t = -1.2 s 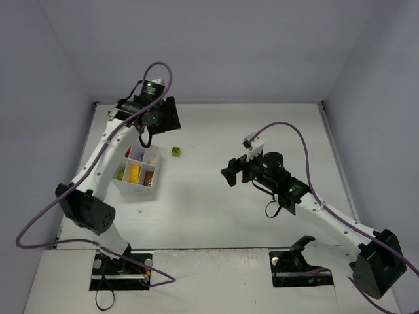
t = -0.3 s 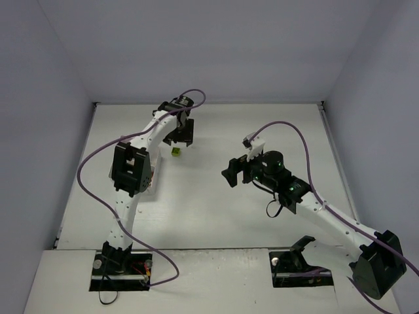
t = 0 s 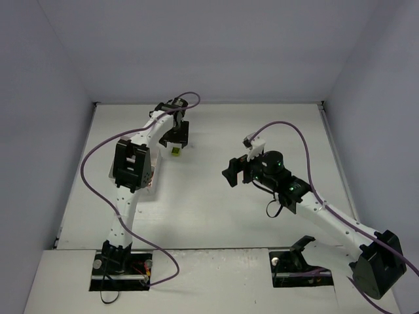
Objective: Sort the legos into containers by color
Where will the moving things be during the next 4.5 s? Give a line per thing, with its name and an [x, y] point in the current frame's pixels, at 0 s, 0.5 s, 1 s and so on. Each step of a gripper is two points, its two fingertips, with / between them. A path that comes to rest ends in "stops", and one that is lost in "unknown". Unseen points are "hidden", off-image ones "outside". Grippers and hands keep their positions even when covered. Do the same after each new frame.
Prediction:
lime green lego brick: [176, 152] [177, 152] [168, 146] [142, 150] [120, 162] [121, 171] [121, 175] stops
robot's left gripper: [167, 147]/[182, 148] [174, 152]/[181, 152] [174, 149]/[181, 149] [138, 148]/[146, 149] [116, 161]/[124, 161] [111, 162]/[124, 162] [110, 153]/[124, 152] [77, 163]/[101, 155] [69, 190]/[98, 179] [74, 197]/[100, 185]
robot's right gripper: [223, 172]/[242, 161] [223, 172]/[242, 162] [225, 170]/[245, 160] [226, 171]/[245, 160] [226, 172]/[245, 161] [226, 173]/[245, 162] [226, 172]/[245, 161] [239, 144]/[265, 137] [259, 146]/[288, 141] [262, 151]/[291, 147]

